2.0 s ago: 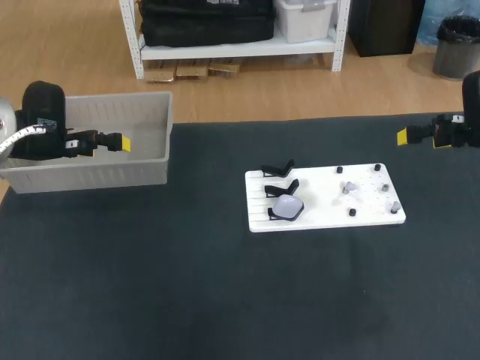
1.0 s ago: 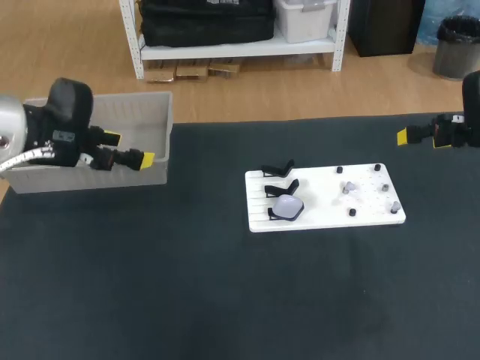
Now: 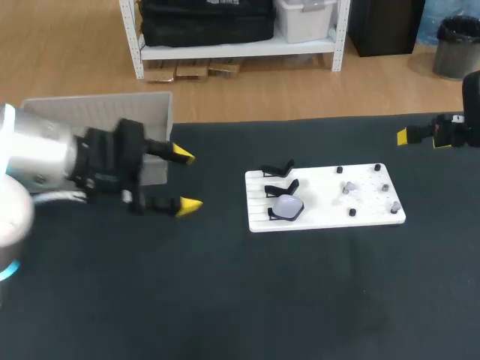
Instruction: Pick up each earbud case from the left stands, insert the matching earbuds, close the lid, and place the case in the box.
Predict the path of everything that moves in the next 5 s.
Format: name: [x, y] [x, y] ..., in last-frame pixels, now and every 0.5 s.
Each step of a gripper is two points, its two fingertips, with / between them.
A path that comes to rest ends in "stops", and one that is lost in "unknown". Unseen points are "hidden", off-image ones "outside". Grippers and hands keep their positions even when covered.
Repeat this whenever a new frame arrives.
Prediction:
lavender earbud case: [288, 207] [288, 207] [288, 207] [288, 207] [288, 207] [288, 207] [288, 207] [289, 205] [278, 188] [287, 163] [303, 157]
robot's left gripper: [191, 160]/[197, 202] [238, 185]/[247, 224] [253, 193]/[263, 231] [262, 192]/[273, 227] [269, 196]/[275, 216] [280, 199]/[284, 217] [286, 202]/[290, 217] [289, 206]/[291, 214] [278, 188]/[280, 197] [285, 162]/[287, 172] [305, 155]/[306, 165]
robot's right gripper: [401, 142]/[434, 145] [401, 142]/[434, 145] [401, 142]/[434, 145] [401, 142]/[434, 145] [401, 142]/[434, 145] [401, 142]/[434, 145] [401, 142]/[434, 145] [401, 142]/[434, 145] [401, 142]/[434, 145] [359, 162]/[392, 160] [331, 180]/[366, 175]

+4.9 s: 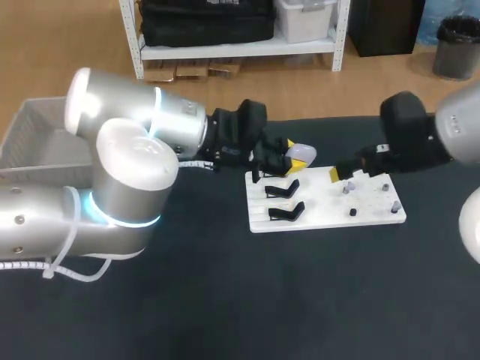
lavender earbud case: [301, 156] [307, 159] [300, 155] [293, 152] [287, 149] stops
robot's left gripper: [300, 155]/[302, 165] [309, 160]/[310, 170] [308, 165]/[309, 175] [296, 157]/[297, 166] [291, 151]/[292, 160] stops
robot's right gripper: [335, 179]/[370, 174] [321, 174]/[356, 170] [321, 168]/[356, 164] [348, 169]/[383, 162] [380, 198]/[416, 181] [382, 204]/[421, 182] [389, 212]/[428, 191] [390, 208]/[416, 197] [390, 214]/[411, 205] [392, 214]/[408, 207] [394, 212]/[405, 207]

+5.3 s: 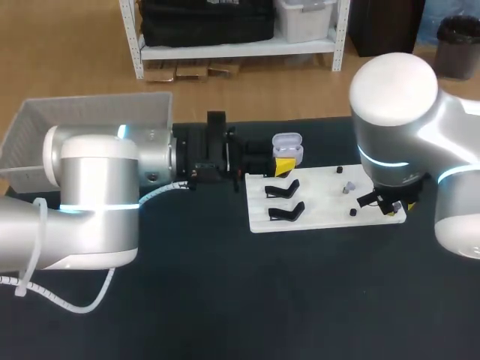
lavender earbud: [396, 206] [398, 205] [409, 190] [409, 188] [377, 187] [338, 164] [298, 139] [292, 141] [292, 143] [293, 145] [293, 148]
robot's right gripper: [394, 212]/[406, 207] [396, 209]/[404, 206] [406, 195]/[414, 191] [403, 194]/[412, 190] [376, 192]/[386, 190] [341, 168]/[350, 169] [299, 141]/[307, 144] [292, 142]/[300, 144] [293, 145]/[301, 148] [294, 146]/[301, 148] [293, 151]/[303, 154]

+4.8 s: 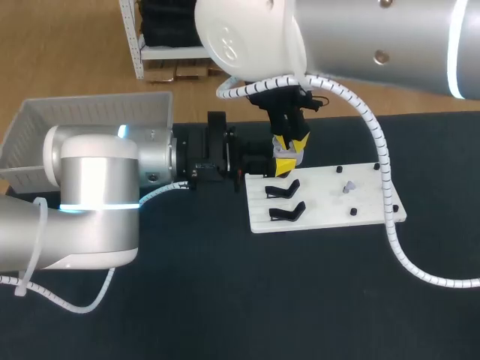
robot's right gripper: [293, 150]/[301, 152] [283, 141]/[312, 148] [299, 145]/[353, 150] [326, 151]/[381, 163] [335, 155]/[386, 170] [336, 175]/[379, 189] [342, 184]/[369, 191] [341, 187]/[363, 193] [340, 190]/[359, 195] [340, 191]/[358, 195] [346, 192]/[353, 194]

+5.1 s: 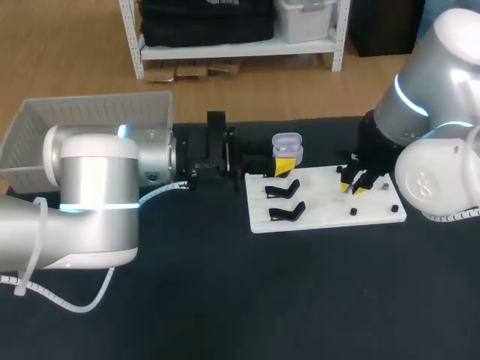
lavender earbud: [349, 187] [355, 178] [356, 159] [327, 131] [291, 137] [283, 144] [283, 148] stops
robot's right gripper: [346, 191]/[353, 193] [348, 185]/[355, 186] [358, 163]/[365, 161] [327, 129]/[334, 125] [290, 138]/[296, 135] [285, 146]/[291, 142] [284, 151]/[290, 147] [284, 148]/[289, 144] [283, 151]/[288, 147] [282, 151]/[289, 146] [280, 148]/[290, 141]

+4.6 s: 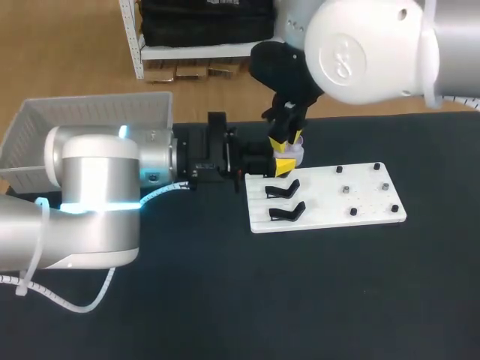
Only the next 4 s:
lavender earbud case: [289, 151] [288, 150] [288, 150] [288, 152] [270, 137] [174, 116] [106, 112] [111, 135] [123, 158]
robot's left gripper: [292, 152]/[294, 161] [292, 152]/[294, 161] [292, 152]/[293, 161] [292, 152]/[293, 161] [284, 139]/[286, 149] [179, 98]/[182, 107] [96, 109]/[99, 117] [112, 114]/[117, 128] [145, 117]/[152, 144]
robot's right gripper: [281, 150]/[289, 144] [278, 146]/[288, 138] [282, 120]/[295, 116] [288, 137]/[301, 131] [300, 126]/[324, 125] [323, 154]/[368, 163] [328, 171]/[376, 185] [327, 171]/[374, 187] [361, 166]/[405, 186]

